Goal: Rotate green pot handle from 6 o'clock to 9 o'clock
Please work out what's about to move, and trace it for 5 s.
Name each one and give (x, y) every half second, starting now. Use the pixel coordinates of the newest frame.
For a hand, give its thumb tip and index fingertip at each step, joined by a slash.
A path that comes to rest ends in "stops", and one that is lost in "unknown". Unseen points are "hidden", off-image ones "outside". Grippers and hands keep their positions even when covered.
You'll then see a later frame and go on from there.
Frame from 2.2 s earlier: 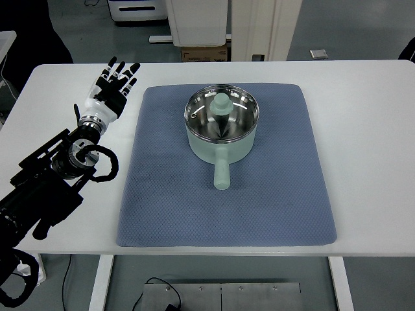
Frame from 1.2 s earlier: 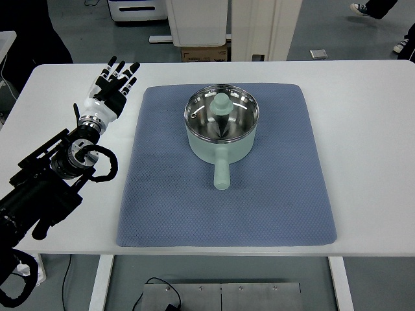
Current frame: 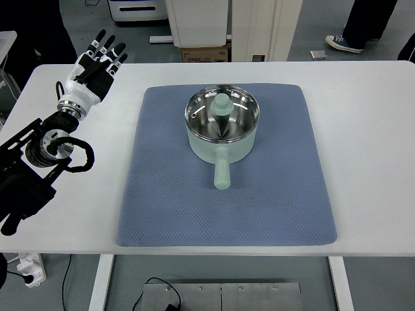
black and white robot hand: (124, 45)/(104, 30) (99, 29)/(83, 17) (75, 13)/(62, 3) (103, 24)/(97, 0) (135, 52)/(149, 0) (164, 118)/(204, 53) (180, 176)/(239, 117) (190, 191)/(256, 150) (199, 199)/(269, 173) (195, 203)/(264, 185) (191, 207)/(260, 197)

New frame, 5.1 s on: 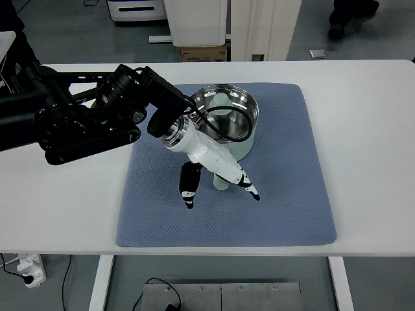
green pot with lid: (222, 128) (220, 128) (218, 128) (215, 127) (213, 126) (211, 125) stops
black and white robot hand: (191, 208)/(259, 199) (177, 205)/(244, 197) (164, 203)/(229, 196) (150, 195)/(214, 187) (136, 186)/(198, 176) (122, 177)/(182, 166) (118, 172)/(177, 160) (117, 169)/(174, 156) (148, 199)/(214, 187) (201, 159)/(264, 114) (198, 57)/(214, 26)

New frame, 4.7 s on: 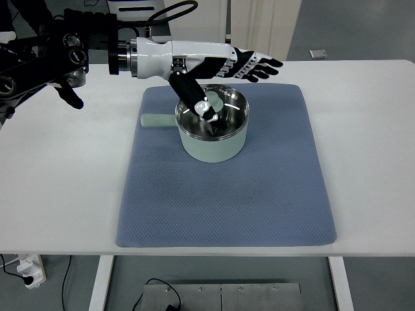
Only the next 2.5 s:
black and white robot hand: (224, 127)/(282, 64) (179, 9)/(167, 0) (148, 20)/(127, 8) (127, 33)/(99, 21) (137, 52)/(109, 45) (144, 58)/(117, 52)

